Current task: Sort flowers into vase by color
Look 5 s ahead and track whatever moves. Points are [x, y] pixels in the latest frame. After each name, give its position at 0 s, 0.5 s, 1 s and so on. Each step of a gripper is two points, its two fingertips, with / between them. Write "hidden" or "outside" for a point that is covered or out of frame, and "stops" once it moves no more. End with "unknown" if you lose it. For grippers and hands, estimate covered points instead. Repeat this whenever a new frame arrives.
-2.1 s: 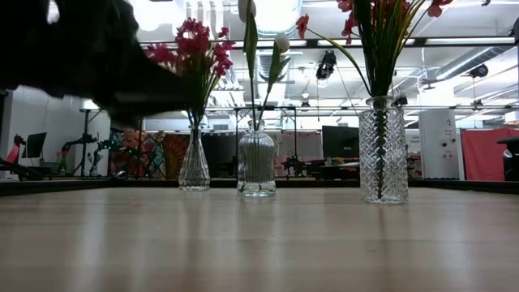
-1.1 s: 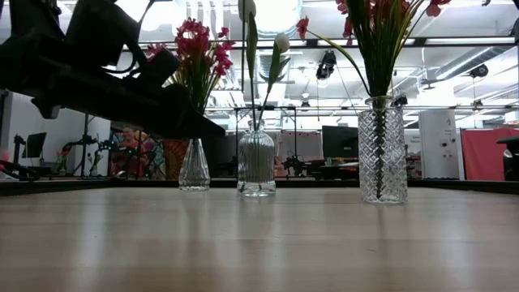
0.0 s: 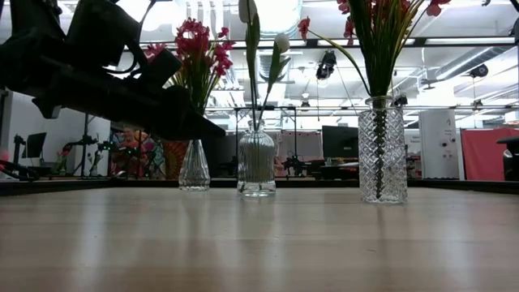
white tulip with green stem: [252, 57] [255, 74] [255, 83] [256, 84] [256, 86] [257, 87] [258, 88] stops
robot's left gripper: [216, 133]/[224, 135] [216, 133]/[224, 135] [218, 133]/[226, 134] [218, 133]/[226, 133] [218, 133]/[225, 133] [218, 132]/[225, 132] [218, 132]/[225, 132] [218, 115]/[225, 113] outside outside outside
robot's right gripper: [233, 0]/[233, 0] [234, 11]/[234, 11] [235, 16]/[235, 16] [236, 18]/[236, 18] [234, 19]/[241, 22] [236, 15]/[246, 20] [238, 16]/[247, 21] outside/[256, 7] outside outside outside

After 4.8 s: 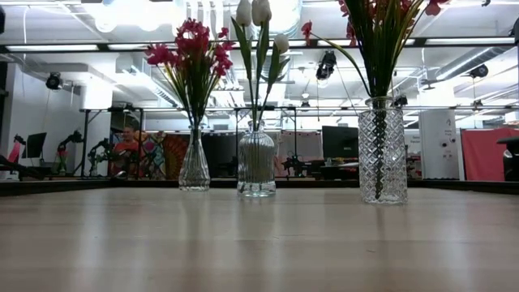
robot's left gripper: outside outside outside [78, 37]/[78, 37] [97, 52]/[97, 52] [98, 61]/[98, 61] [99, 67]/[99, 67] [100, 72]/[100, 72] [102, 79]/[102, 79] stops
robot's right gripper: outside outside outside outside [488, 14]/[455, 21] [465, 33]/[440, 49] [464, 75]/[440, 90] [434, 88]/[419, 101] [453, 75]/[425, 85] [452, 80]/[424, 89] [452, 80]/[424, 90]

